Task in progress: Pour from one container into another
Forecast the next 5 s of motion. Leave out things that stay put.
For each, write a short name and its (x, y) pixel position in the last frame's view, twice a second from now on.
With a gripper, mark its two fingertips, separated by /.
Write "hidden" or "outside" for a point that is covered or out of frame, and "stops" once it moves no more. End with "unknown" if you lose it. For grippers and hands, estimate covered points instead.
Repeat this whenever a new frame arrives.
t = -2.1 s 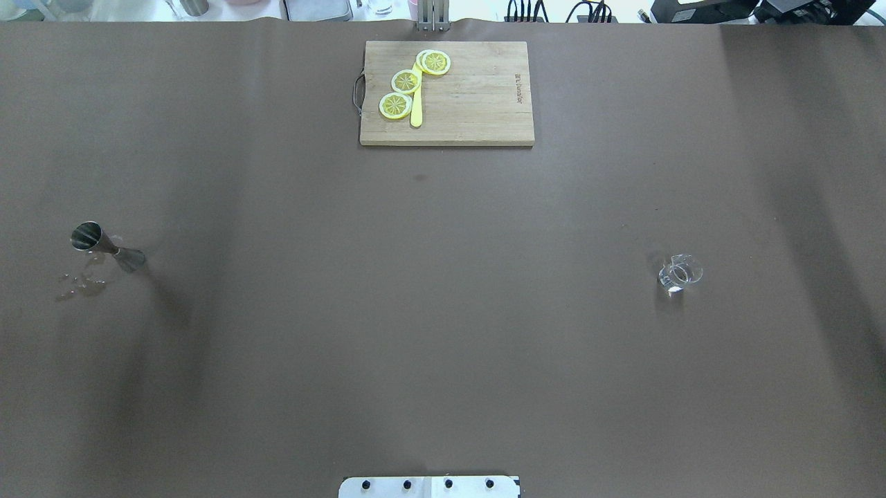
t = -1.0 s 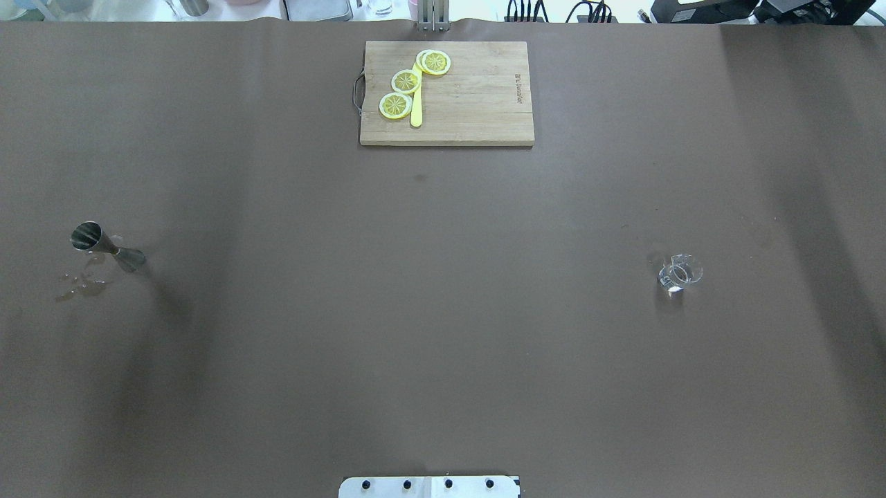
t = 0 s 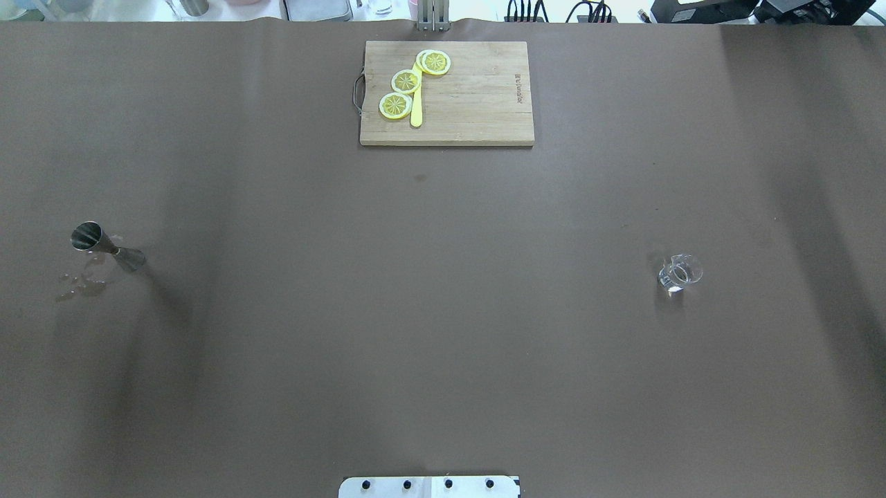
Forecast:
robot's left gripper: outside outside outside outside outside outside outside/(32, 132) outside/(53, 142) (7, 174)/(68, 161) (28, 191)/(89, 179) (55, 219)/(113, 212)
robot's right gripper: outside outside outside outside outside (838, 202)/(883, 195) (767, 229)/(810, 210) (721, 252)/(765, 227) (715, 280)/(753, 257) (692, 293)/(728, 265) (683, 291)/(719, 258)

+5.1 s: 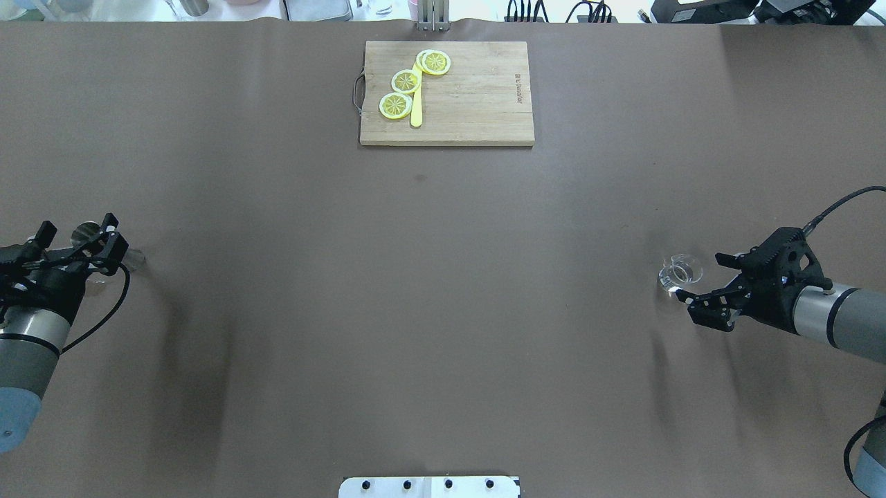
steel jigger: (109, 248) (109, 248) (109, 248) (109, 248) (109, 248) (109, 248) (109, 248) (109, 247) (109, 243) (112, 238) (138, 238)
small clear glass measuring cup: (680, 274) (680, 274) (680, 274) (680, 274) (680, 274) (680, 272) (709, 234) (774, 174) (818, 146) (850, 124) (810, 135)
robot's left gripper: (54, 222)/(112, 215) (49, 229)/(106, 223) (60, 230)/(116, 224) (74, 233)/(127, 228) (81, 239)/(133, 234) (93, 241)/(137, 237) (107, 238)/(132, 236) (106, 239)/(129, 237) (112, 237)/(124, 236) (117, 232)/(129, 230) (144, 233)/(156, 233)
robot's right gripper: (679, 293)/(715, 260) (664, 296)/(697, 264) (658, 293)/(688, 263) (660, 292)/(687, 265) (661, 287)/(681, 267) (662, 283)/(679, 267) (678, 267)/(694, 251) (763, 184)/(777, 165) (832, 146)/(845, 126) (833, 140)/(846, 119) (786, 154)/(796, 132)

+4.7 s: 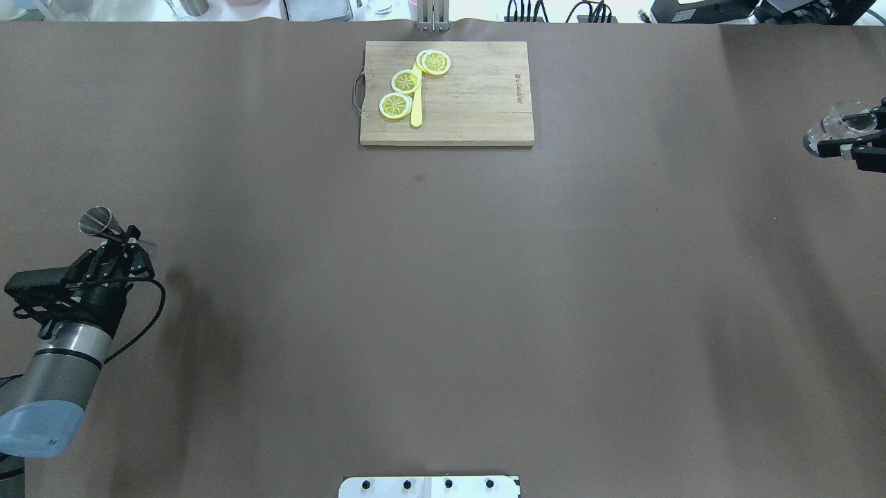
steel jigger: (118, 235) (154, 240) (209, 247) (321, 254) (411, 242) (465, 210) (503, 204) (538, 208) (551, 212) stops
small clear glass measuring cup: (838, 130) (794, 139) (757, 149) (738, 166) (703, 184) (650, 199) (620, 196) (606, 194) (605, 203) (610, 210) (608, 211)
robot's left gripper: (125, 230)/(136, 228) (157, 236)/(170, 237) (218, 247)/(230, 251) (326, 264)/(335, 272) (418, 245)/(425, 256) (461, 209)/(465, 221) (503, 203)/(504, 215) (534, 211)/(535, 223) (546, 214)/(548, 226) (549, 214)/(551, 226) (554, 220)/(556, 232)
robot's right gripper: (816, 148)/(828, 127) (776, 155)/(786, 133) (740, 168)/(748, 145) (730, 181)/(735, 156) (687, 205)/(690, 179) (636, 225)/(637, 198) (604, 219)/(604, 191) (598, 219)/(599, 192) (599, 228)/(601, 202) (604, 236)/(606, 210) (609, 238)/(612, 212)

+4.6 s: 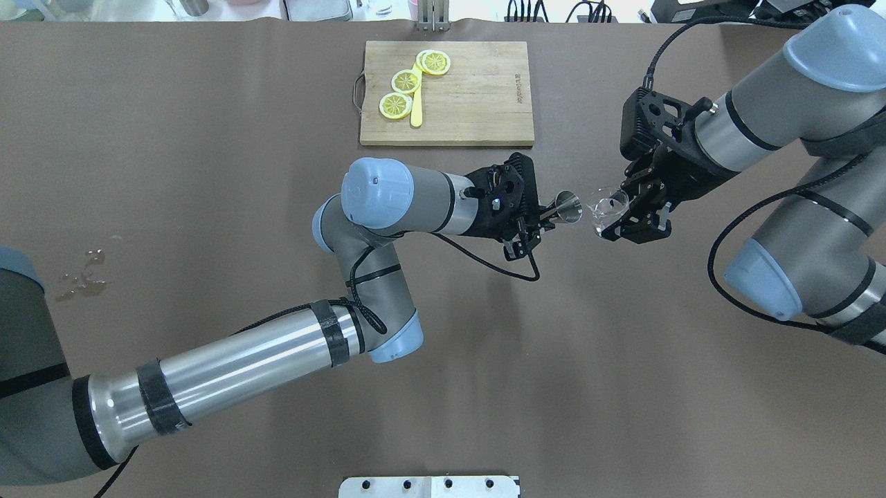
small clear glass measuring cup: (611, 210) (608, 211) (605, 212) (600, 216) (596, 220) (595, 220) (598, 221) (598, 223) (594, 221) (599, 218) (603, 211)
robot's left gripper: (550, 215)/(551, 227) (555, 220)/(556, 233) (556, 221)/(558, 233) (556, 221)/(558, 234) (558, 220)/(560, 233) (559, 220)/(561, 233) (561, 223)/(562, 236) stops
robot's right gripper: (605, 237)/(607, 211) (610, 238)/(613, 212) (609, 237)/(614, 211) (603, 244)/(608, 218) (605, 246)/(611, 220) (608, 246)/(614, 220) (612, 245)/(618, 219) (617, 246)/(623, 220) (616, 243)/(623, 216) stops

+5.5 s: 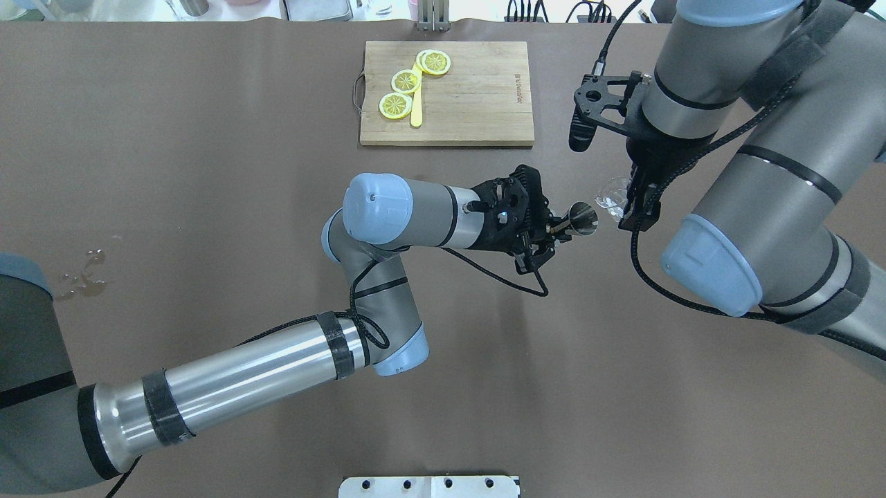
steel jigger: (568, 224) (570, 224) (573, 222) (573, 219) (553, 220) (510, 219) (452, 215) (389, 209) (340, 199) (308, 174) (279, 144)
small clear glass measuring cup: (616, 202) (655, 196) (699, 201) (752, 204) (777, 206) (773, 202) (746, 202) (708, 218) (687, 234) (684, 241) (684, 243)
robot's left gripper: (567, 226)/(568, 239) (568, 225)/(569, 238) (572, 224)/(574, 237) (573, 221)/(574, 234) (557, 222)/(559, 235) (515, 221)/(517, 234) (454, 214)/(457, 227) (394, 212)/(398, 225) (353, 198)/(358, 210) (323, 171)/(331, 182) (290, 141)/(301, 149)
robot's right gripper: (625, 229)/(630, 200) (659, 221)/(663, 191) (696, 226)/(700, 197) (746, 228)/(750, 200) (765, 224)/(772, 199) (762, 216)/(771, 194) (729, 214)/(739, 193) (686, 234)/(696, 213) (674, 245)/(683, 224) (672, 252)/(681, 231) (670, 256)/(679, 235)

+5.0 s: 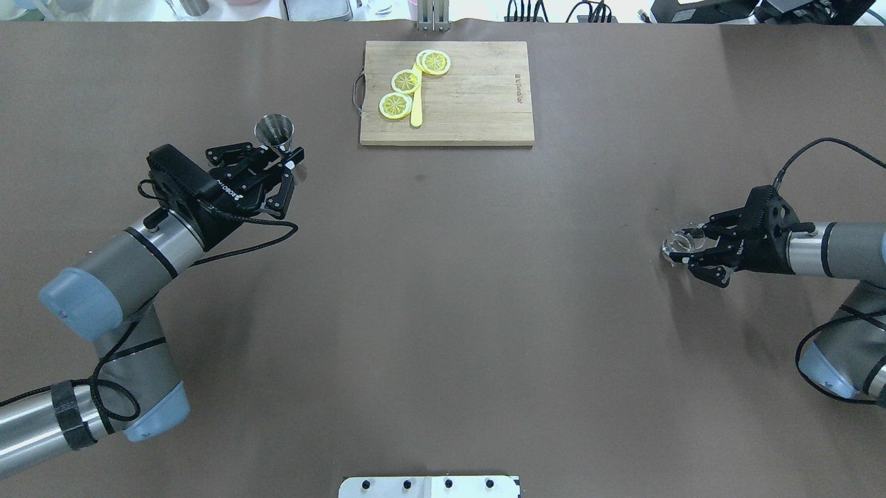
steel jigger: (281, 145) (251, 124) (216, 119) (191, 120) (168, 120) (141, 125) (116, 137) (116, 147) (128, 150) (133, 146) (136, 144)
robot's left gripper: (292, 142)/(302, 150) (259, 121)/(271, 126) (224, 119)/(236, 122) (184, 121)/(198, 121) (168, 122)/(181, 121) (141, 124)/(154, 121) (110, 139)/(122, 133) (109, 151)/(120, 145) (125, 150)/(135, 144) (133, 147)/(144, 142) (130, 144)/(141, 139)
robot's right gripper: (670, 256)/(679, 235) (671, 267)/(689, 227) (682, 267)/(700, 227) (748, 264)/(767, 227) (816, 238)/(844, 211) (846, 224)/outside outside outside outside outside outside

